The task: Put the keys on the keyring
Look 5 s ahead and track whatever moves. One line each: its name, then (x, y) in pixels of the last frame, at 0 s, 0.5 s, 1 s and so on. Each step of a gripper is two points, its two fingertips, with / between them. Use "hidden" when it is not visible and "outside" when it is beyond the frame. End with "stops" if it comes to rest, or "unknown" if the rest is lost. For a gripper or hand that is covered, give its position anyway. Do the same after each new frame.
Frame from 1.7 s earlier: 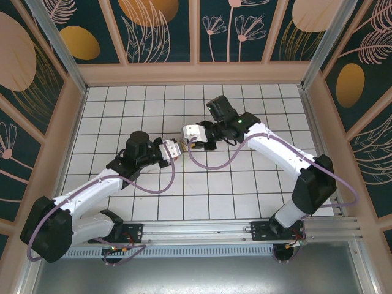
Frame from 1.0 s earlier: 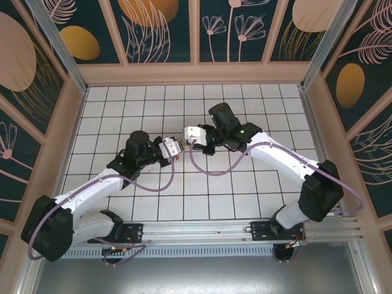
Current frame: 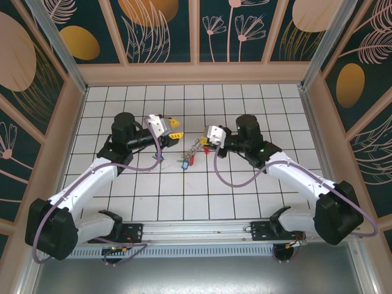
robot's left gripper: (179, 124)/(182, 133) (192, 135)/(193, 140) (195, 139)/(195, 143) (194, 136)/(194, 142) (192, 138)/(193, 142) (193, 142)/(193, 142) (191, 142)/(191, 143) (191, 142)/(191, 142) (192, 142)/(192, 143) (192, 141)/(192, 143) (191, 139)/(192, 144)
robot's right gripper: (201, 140)/(201, 140) (202, 139)/(202, 139) (200, 139)/(200, 139) (198, 139)/(198, 139) (196, 142)/(196, 142) (194, 143)/(194, 143) (200, 151)/(200, 141) (201, 147)/(201, 138) (197, 144)/(196, 139) stops

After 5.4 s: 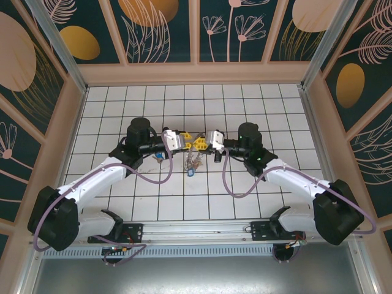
robot's left gripper: (192, 139)/(193, 143) (191, 142)/(192, 146) (194, 145)/(194, 146) (190, 143)/(190, 143) (187, 143)/(187, 143) (187, 143)/(187, 143) (187, 142)/(187, 143) (187, 143)/(187, 144) (187, 143)/(187, 144) (187, 143)/(187, 144) (187, 142)/(188, 150)

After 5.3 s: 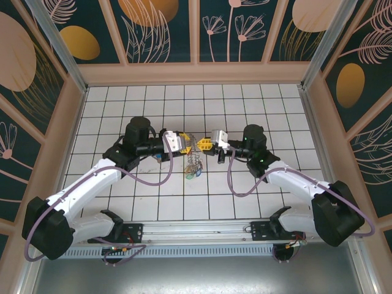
robot's left gripper: (189, 140)/(190, 147) (192, 142)/(192, 148) (193, 144)/(193, 146) (190, 148)/(190, 148) (187, 149)/(187, 149) (187, 149)/(187, 149) (187, 144)/(188, 149) (189, 141)/(190, 148) (179, 137)/(180, 144) (184, 144)/(185, 152) (188, 147)/(189, 153)
robot's right gripper: (197, 145)/(197, 145) (197, 145)/(197, 145) (196, 145)/(196, 145) (196, 147)/(196, 142) (193, 152)/(193, 145) (190, 149)/(190, 149) stops

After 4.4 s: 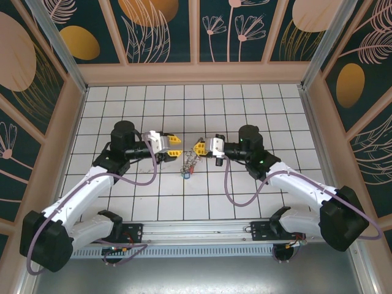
robot's left gripper: (181, 143)/(182, 151) (188, 147)/(188, 153) (190, 148)/(190, 150) (190, 148)/(190, 148) (188, 148)/(188, 148) (187, 149)/(187, 150) (186, 148)/(187, 153) (189, 149)/(189, 152) stops

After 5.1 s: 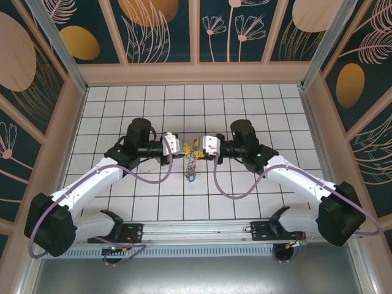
large metal keyring with tagged keys: (192, 159) (191, 159) (192, 160) (194, 160) (192, 159) (193, 159) (185, 155) (182, 142) (165, 130) (144, 118) (131, 112)
robot's left gripper: (190, 150)/(190, 150) (189, 149)/(190, 151) (190, 147)/(190, 152) (191, 147)/(191, 150) (191, 147)/(191, 151) (191, 149)/(191, 149) (183, 144)/(183, 144) (178, 130)/(178, 130) (144, 104)/(145, 104) (124, 102)/(124, 103) (117, 102)/(117, 103)
robot's right gripper: (195, 152)/(195, 146) (194, 150)/(194, 150) (194, 150)/(194, 150) (194, 149)/(194, 149) (195, 149)/(195, 149) (195, 149)/(195, 149) (197, 154)/(198, 147) (198, 147)/(202, 137) (179, 169)/(183, 160) (169, 167)/(172, 158) (165, 161)/(166, 157)

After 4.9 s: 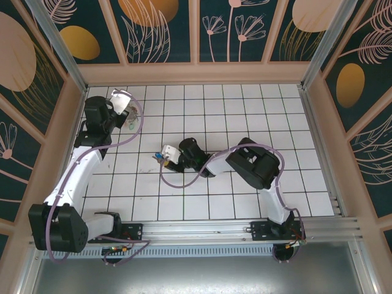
large metal keyring with tagged keys: (130, 111) (134, 116) (144, 129) (165, 139) (189, 150) (190, 149) (192, 149) (191, 147) (192, 146) (193, 145) (195, 146)
key with blue tag: (159, 159) (157, 158) (173, 155) (196, 144) (202, 143) (200, 144) (198, 142) (196, 139) (196, 137) (197, 136) (199, 135)
robot's left gripper: (117, 102)/(117, 102) (119, 104)/(119, 105) (135, 112)/(136, 113) (164, 125)/(164, 125) (186, 140)/(186, 140) (191, 139)/(191, 139) (191, 136)/(191, 137) (191, 137)/(192, 137) (191, 136)/(191, 136) (192, 134)/(192, 135) (195, 135)/(195, 135)
robot's right gripper: (165, 162)/(167, 156) (164, 159)/(164, 159) (173, 153)/(173, 153) (197, 142)/(197, 142) (203, 139)/(203, 139) (200, 140)/(200, 140) (197, 141)/(197, 141) (195, 138)/(195, 138) (194, 136)/(194, 136) (197, 134)/(197, 134) (200, 135)/(200, 134)

